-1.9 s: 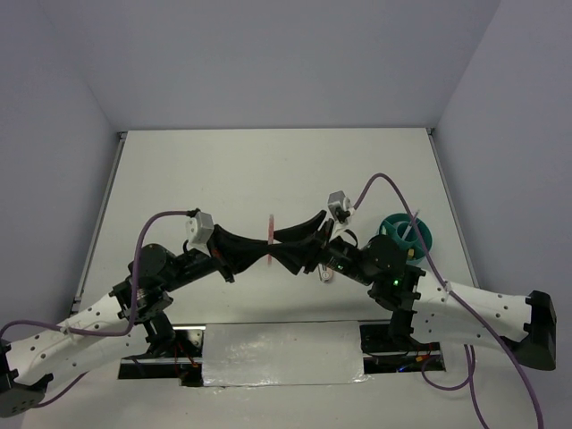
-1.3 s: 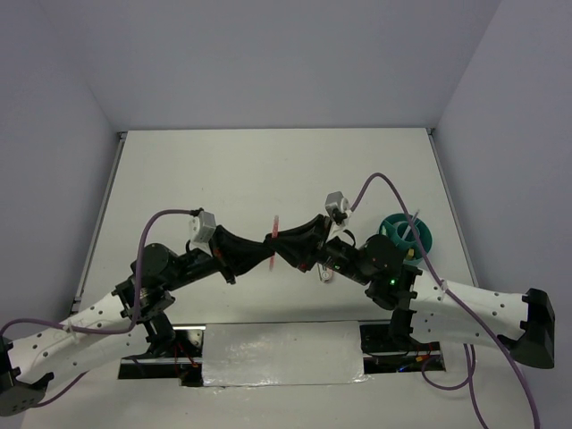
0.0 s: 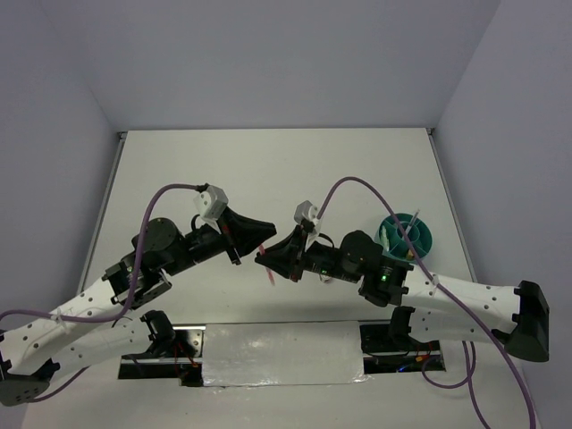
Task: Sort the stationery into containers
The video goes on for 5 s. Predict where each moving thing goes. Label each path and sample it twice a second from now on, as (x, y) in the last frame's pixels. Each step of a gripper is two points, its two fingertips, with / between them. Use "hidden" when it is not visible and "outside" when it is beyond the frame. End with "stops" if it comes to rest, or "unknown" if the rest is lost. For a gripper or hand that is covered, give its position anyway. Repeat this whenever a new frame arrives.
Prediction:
pink pen: (265, 260) (265, 255) (265, 247) (280, 231) (313, 212) (389, 203) (422, 211) (421, 215) hidden hidden hidden
robot's left gripper: (273, 227)/(273, 227) (275, 224)/(275, 224) (270, 213)/(270, 213) (260, 206)/(267, 213) (173, 188)/(199, 202) (193, 244)/(216, 263) (194, 248)/(214, 270) (195, 251)/(214, 274) (192, 250)/(211, 274) (180, 245)/(202, 262) (162, 241)/(189, 247)
robot's right gripper: (255, 257)/(256, 255) (256, 249)/(257, 247) (254, 239)/(255, 237) (251, 235)/(252, 233) (305, 202)/(307, 201) (413, 188)/(415, 189) (426, 205)/(428, 206) (423, 209)/(425, 210) (414, 202)/(433, 213) (402, 183)/(432, 193) (337, 218)/(367, 212)

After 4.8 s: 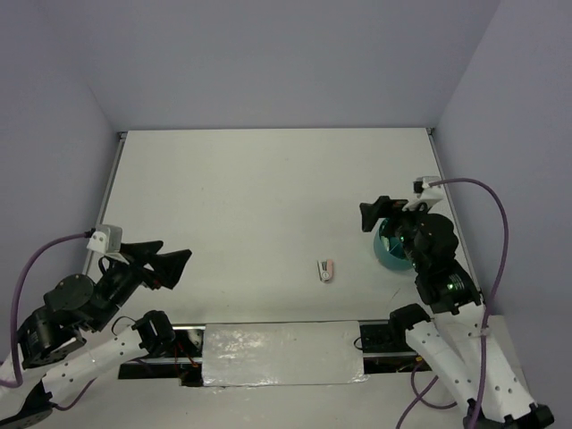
small pink and white stapler: (325, 271) (325, 271) (325, 271) (325, 271) hidden hidden (316, 246) (297, 253) (289, 247) (285, 249) (281, 285)
robot's left gripper: (162, 242)/(189, 249) (167, 240)/(198, 243) (175, 236)/(207, 238) (177, 236)/(209, 239) (176, 235)/(208, 238) (178, 235)/(210, 239) (190, 235)/(220, 240) (264, 244)/(282, 249) (283, 245)/(289, 247) (281, 245)/(288, 249) (280, 281)/(279, 292)
robot's right gripper: (361, 203)/(392, 203) (311, 243)/(338, 235) (311, 266)/(337, 260) (314, 274)/(337, 268) (314, 277)/(334, 272) (317, 273)/(328, 270) (311, 256)/(319, 250) (292, 264)/(300, 255) (281, 258)/(290, 249) (276, 273)/(297, 246) (293, 287)/(297, 259)

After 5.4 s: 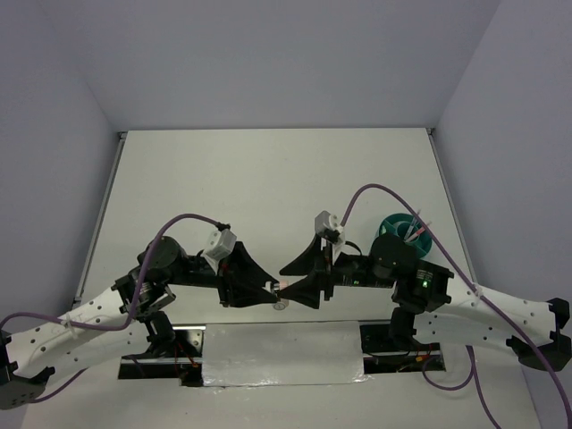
small pink and white stapler: (279, 294) (280, 294) (329, 249) (410, 232) hidden hidden hidden hidden hidden (451, 229) (457, 219)
robot's left gripper: (279, 286)/(277, 298) (279, 284)/(278, 296) (224, 225)/(253, 233) (184, 242)/(216, 247) (179, 244)/(208, 251) (183, 246)/(211, 255) (187, 248)/(214, 258) (188, 249)/(214, 260) (189, 248)/(217, 259) stops
robot's right gripper: (277, 291)/(280, 271) (278, 287)/(278, 280) (320, 238)/(325, 234) (418, 223)/(425, 227) (460, 225)/(467, 230) (452, 223)/(459, 228) (445, 224)/(451, 229) (443, 226)/(449, 231) (445, 229)/(451, 234) (456, 224)/(461, 230) (471, 207)/(478, 213)

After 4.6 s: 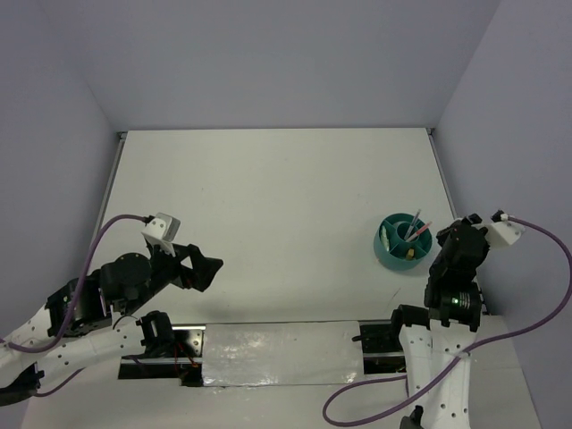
small pink and white stapler: (451, 229) (458, 217) (451, 223) (439, 240) (427, 249) (417, 254) (411, 256) (415, 249) hidden hidden hidden
robot's left gripper: (193, 249)/(222, 260) (193, 249)/(222, 260) (194, 249)/(222, 260) (194, 248)/(222, 260) (193, 248)/(222, 259) (193, 248)/(221, 258) (192, 248)/(221, 258) (192, 248)/(221, 258) (192, 248)/(220, 258) (185, 248)/(213, 257) (174, 249)/(201, 257)
robot's right gripper: (459, 222)/(465, 228) (470, 207)/(477, 212) (461, 208)/(469, 213) (451, 235)/(456, 241) (436, 241)/(441, 247) (424, 248)/(429, 253) (421, 248)/(425, 253) (423, 242)/(428, 247) (432, 227)/(438, 232) (441, 220)/(448, 224) (445, 225)/(452, 229)

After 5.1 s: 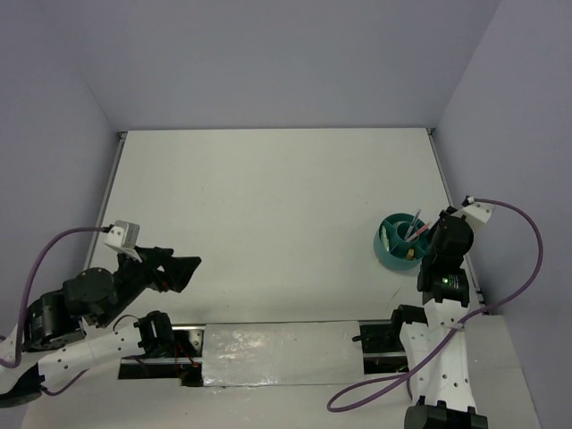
robot's left gripper: (173, 250)/(199, 257) (173, 251)/(197, 260) (175, 251)/(198, 260) (174, 252)/(197, 262) (172, 252)/(194, 262) (171, 251)/(193, 261) (170, 251)/(191, 261) (169, 251)/(191, 260) (170, 249)/(197, 256) (154, 229)/(192, 224) (136, 216)/(172, 203)
robot's right gripper: (444, 222)/(451, 226) (439, 220)/(446, 224) (436, 219)/(443, 223) (436, 220)/(443, 223) (435, 221)/(442, 224) (435, 222)/(442, 226) (432, 222)/(443, 230) (432, 223)/(443, 231) (429, 208)/(457, 228) (417, 209)/(455, 214) (437, 253)/(478, 250)

